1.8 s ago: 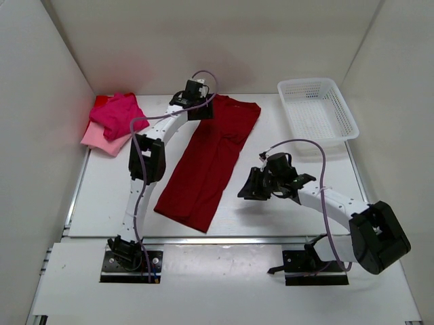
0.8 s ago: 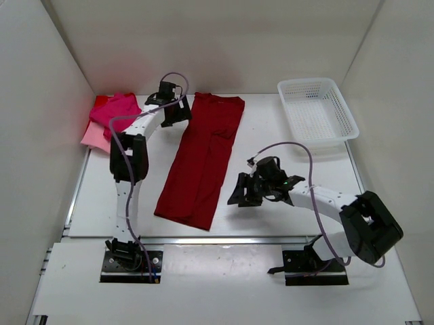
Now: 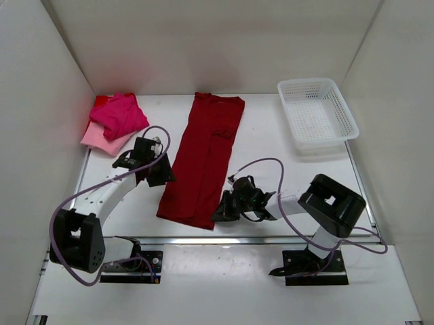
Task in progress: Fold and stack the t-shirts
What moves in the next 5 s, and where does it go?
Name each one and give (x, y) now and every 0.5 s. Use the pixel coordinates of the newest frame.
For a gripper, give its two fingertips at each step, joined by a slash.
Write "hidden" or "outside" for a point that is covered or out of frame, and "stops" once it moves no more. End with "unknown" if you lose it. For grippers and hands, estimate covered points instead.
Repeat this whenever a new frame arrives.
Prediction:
dark red t-shirt: (203, 161) (210, 159) (212, 159) (211, 159) (209, 166) (209, 160) (210, 148) stops
robot's left gripper: (166, 183)/(175, 180) (174, 215)/(185, 212) (179, 219)/(188, 216) (182, 218)/(185, 217) (182, 224)/(182, 224) (184, 207)/(184, 207) (184, 159)/(184, 159) (185, 156)/(185, 156) (179, 143)/(184, 141) (192, 180)/(195, 178) (179, 188)/(188, 182)
robot's right gripper: (211, 218)/(212, 218) (236, 210)/(242, 213) (235, 220)/(240, 222) (232, 219)/(239, 222) (235, 227)/(236, 227) (242, 200)/(243, 201) (243, 149)/(244, 150) (238, 142)/(239, 143) (234, 135)/(240, 137) (224, 169)/(225, 170) (235, 188)/(237, 189)

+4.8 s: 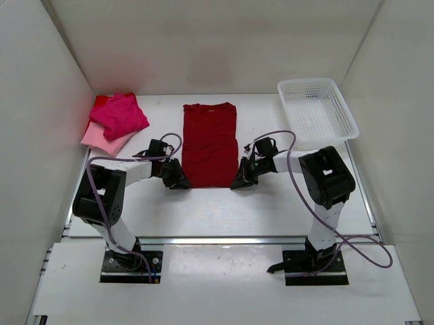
dark red t-shirt: (210, 146) (209, 146) (209, 146) (210, 157) (214, 171) (215, 151) (214, 145) (210, 144) stops
robot's left gripper: (186, 187)/(190, 185) (174, 187)/(187, 181) (180, 186)/(183, 184) (181, 189)/(181, 189) (178, 210)/(178, 210) (185, 135)/(185, 135) (184, 135)/(184, 135) (175, 123)/(176, 122) (187, 135)/(188, 135) (180, 138)/(181, 137) (193, 163)/(194, 162)
robot's right gripper: (231, 187)/(232, 187) (235, 179)/(240, 182) (230, 184)/(235, 187) (234, 192)/(236, 192) (247, 199)/(248, 199) (244, 125)/(245, 126) (238, 117)/(241, 119) (243, 107)/(244, 108) (218, 127)/(219, 127) (225, 124)/(226, 125) (223, 130)/(224, 130)

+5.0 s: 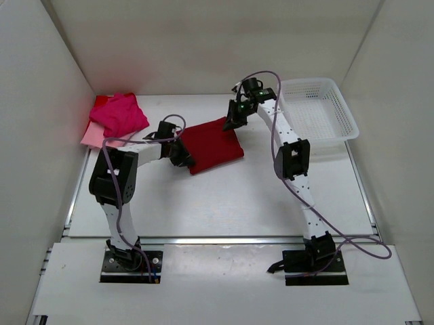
dark red t-shirt: (210, 145) (209, 145) (208, 145) (208, 145) (208, 145) (208, 145) (209, 145) (207, 128) (169, 77) (121, 107) (113, 114)
robot's left gripper: (193, 163)/(194, 162) (189, 162)/(191, 160) (188, 155)/(188, 155) (171, 157)/(184, 151) (166, 171)/(182, 164) (172, 169)/(186, 161) (186, 154)/(198, 147) (201, 136)/(202, 135) (169, 70)/(170, 69) (99, 129)/(103, 122) (88, 126)/(99, 107)
robot's right gripper: (223, 130)/(224, 130) (233, 132)/(234, 132) (262, 125)/(263, 125) (242, 159)/(254, 158) (248, 184)/(268, 182) (250, 183)/(270, 180) (254, 181)/(274, 180) (254, 177)/(275, 176) (255, 173)/(275, 173) (252, 181)/(272, 179) (254, 188)/(273, 186)

